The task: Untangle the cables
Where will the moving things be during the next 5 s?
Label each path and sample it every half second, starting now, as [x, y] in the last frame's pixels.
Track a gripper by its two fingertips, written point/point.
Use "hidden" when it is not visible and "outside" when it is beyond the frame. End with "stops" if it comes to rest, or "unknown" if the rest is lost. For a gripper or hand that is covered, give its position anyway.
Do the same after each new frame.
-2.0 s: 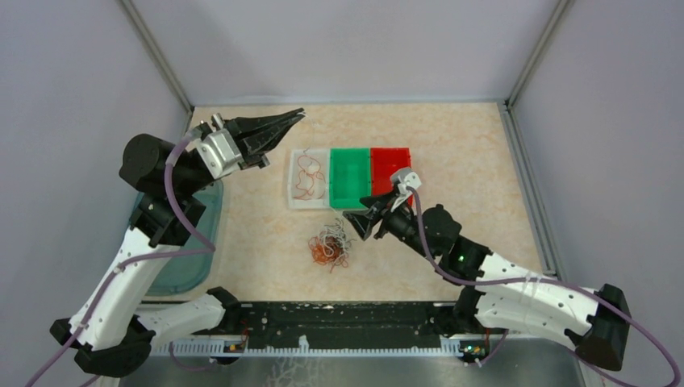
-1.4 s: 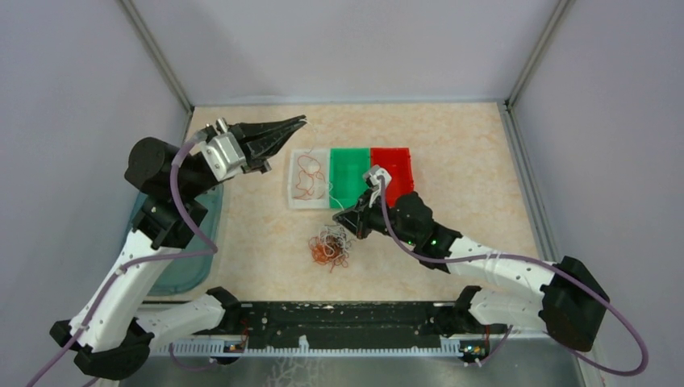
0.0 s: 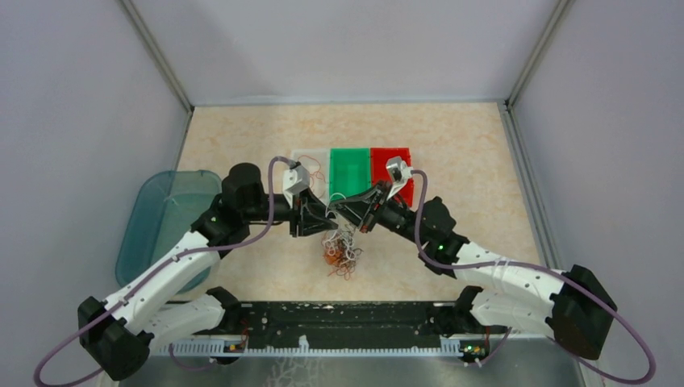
white cable: [340, 227] [337, 228] [334, 224] [331, 219] [330, 217] [332, 218] [329, 210] [329, 204] [328, 198] [302, 153] [265, 99]
robot's left gripper: [338, 217]/[338, 226] [340, 220]/[340, 222] [340, 217]/[340, 217] [338, 214]/[338, 214] [338, 212]/[338, 212] [339, 212]/[339, 212] [339, 210]/[339, 210] [339, 204]/[339, 204] [339, 187]/[339, 187] [329, 151]/[329, 151] [299, 61]/[299, 61]
robot's right gripper: [330, 202]/[331, 201] [322, 202]/[322, 202] [327, 208]/[334, 197] [345, 219]/[354, 207] [332, 231]/[341, 218] [338, 222]/[348, 207] [325, 220]/[335, 206] [318, 209]/[324, 202] [321, 212]/[327, 205] [328, 244]/[335, 237] [336, 253]/[346, 245]

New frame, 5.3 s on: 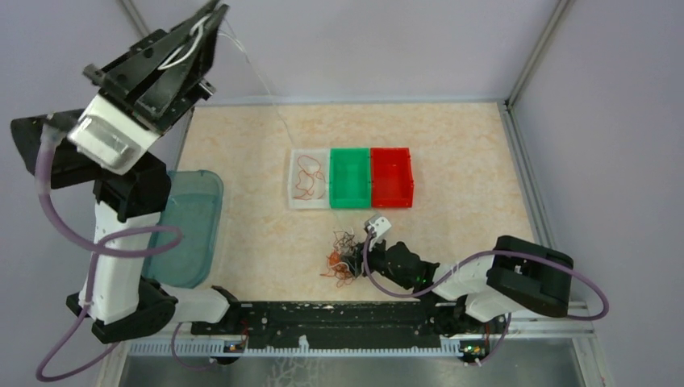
tangled cable bundle: [344, 260] [348, 260] [346, 262] [350, 260] [354, 257] [358, 255] stops
white cable: [239, 62] [156, 117] [274, 94] [300, 112] [325, 129] [347, 144] [350, 144] [349, 149] [349, 159] [351, 169] [351, 179]
white cable: [351, 257] [358, 257] [358, 256] [361, 254] [365, 252] stops
robot's left gripper: outside outside [255, 35]/[255, 35] [320, 93]/[320, 93] [338, 103]/[338, 103] [348, 96]/[348, 96] [350, 90]/[350, 90] [344, 84]/[344, 84] [344, 117]/[344, 117] [349, 134]/[349, 134] [359, 158]/[359, 158]
robot's right gripper: [340, 255]/[350, 247] [348, 256]/[360, 248] [348, 249]/[365, 237] [350, 230]/[370, 218] [357, 227]/[376, 217] [361, 225]/[380, 217] [372, 222]/[391, 216] [376, 221]/[394, 217] [381, 220]/[399, 218] [382, 219]/[400, 217] [388, 214]/[405, 214]

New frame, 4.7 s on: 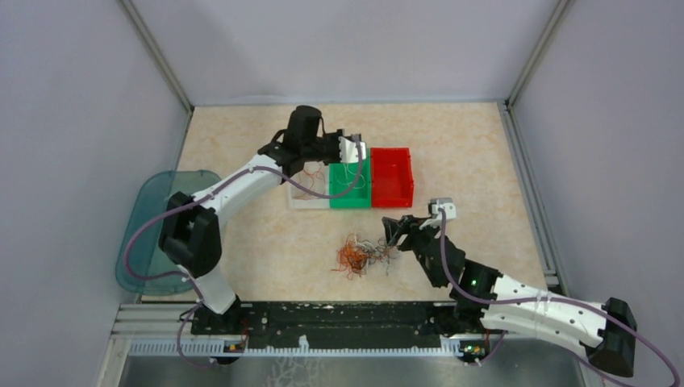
robot's left gripper: [355, 147]/[355, 147] [364, 159]/[364, 159] [368, 166]/[368, 166] [353, 164]/[355, 174] [357, 146]/[358, 167] [372, 154]/[372, 169] [366, 166]/[366, 166] [359, 173]/[359, 173] [362, 151]/[363, 177] [346, 157]/[349, 189] [327, 175]/[332, 207]
robot's right gripper: [385, 217]/[402, 215] [389, 214]/[406, 213] [390, 215]/[406, 214] [390, 215]/[406, 215] [390, 215]/[407, 214] [390, 215]/[406, 216] [389, 217]/[405, 217] [387, 217]/[403, 217] [387, 216]/[403, 216] [387, 227]/[406, 228] [390, 237]/[404, 239]

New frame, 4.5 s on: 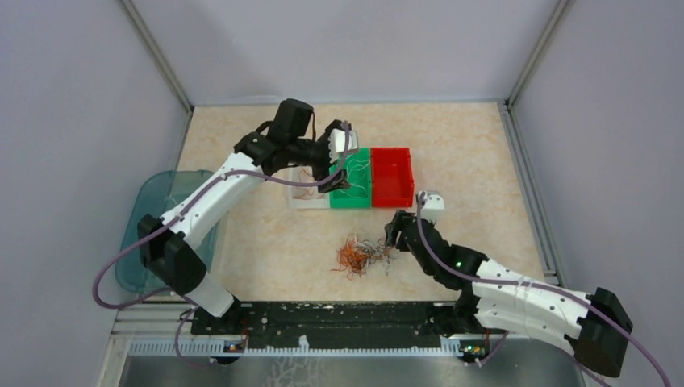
tangled cable bundle: [361, 255] [361, 255] [361, 255] [361, 255] [361, 255] [361, 255] [361, 254] [348, 248] [338, 249] stops
white cable: [370, 250] [370, 250] [370, 250] [370, 250] [370, 250] [371, 250] [372, 248] [357, 235] [342, 227] [340, 214] [339, 193]
robot's left gripper: [347, 154]/[351, 186] [327, 175]/[332, 207] [329, 180]/[332, 212] [332, 183]/[334, 215] [336, 198]/[334, 231] [336, 199]/[332, 232] [336, 200]/[333, 233] [348, 203]/[344, 236] [356, 216]/[354, 234] [354, 212]/[354, 212] [352, 183]/[352, 183]
robot's right gripper: [387, 225]/[405, 226] [390, 236]/[404, 238] [391, 246]/[399, 247] [389, 228]/[389, 228] [385, 238]/[404, 238] [392, 255]/[402, 255] [392, 237]/[392, 237] [359, 194]/[360, 194] [341, 170]/[341, 170] [347, 176]/[359, 173] [356, 220]/[370, 207]

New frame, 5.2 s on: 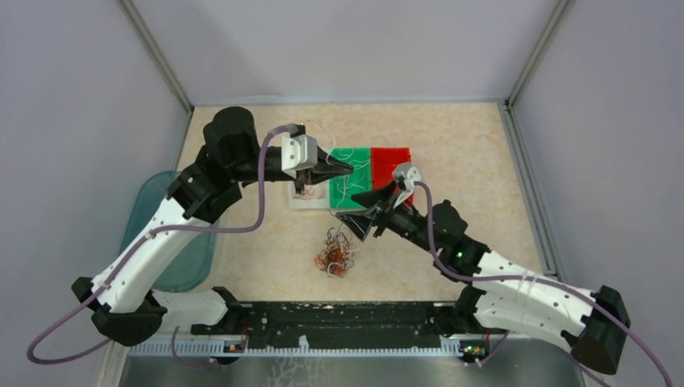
white cable: [335, 179] [327, 150] [275, 80] [231, 41] [284, 95] [321, 125] [352, 149] [351, 160] [350, 173] [349, 180] [349, 183]
robot's left gripper: [354, 170]/[354, 170] [349, 129]/[349, 129] [312, 42]/[312, 42] outside [319, 46]/[319, 46] [357, 82]/[357, 82] [364, 97]/[364, 97] [358, 108]/[358, 108] [361, 138]/[361, 138] [356, 159]/[356, 159] [355, 154]/[357, 168]
robot's right gripper: [338, 212]/[351, 196] [323, 206]/[332, 196] [331, 221]/[339, 213] [321, 234]/[332, 224] [329, 223]/[344, 212] [377, 209]/[396, 206] [388, 209]/[408, 208] [393, 209]/[412, 208] stops

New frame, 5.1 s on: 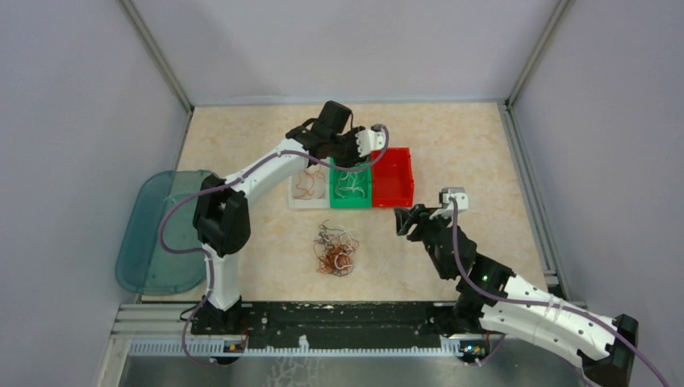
robot's left gripper: [355, 150]/[358, 165] [345, 153]/[348, 181] [342, 180]/[335, 206] [339, 185]/[329, 210] [338, 188]/[326, 213] [326, 177]/[317, 205] [298, 138]/[306, 166] [295, 134]/[305, 162] [291, 137]/[302, 166] [293, 165]/[299, 194] [293, 173]/[297, 203]
robot's right gripper: [396, 206]/[414, 206] [392, 202]/[409, 201] [358, 178]/[377, 172] [340, 177]/[349, 167] [346, 166]/[346, 166] [357, 163]/[357, 163] [340, 178]/[341, 178] [337, 173]/[345, 171] [343, 163]/[361, 156] [350, 237]/[363, 230] [339, 231]/[351, 228]

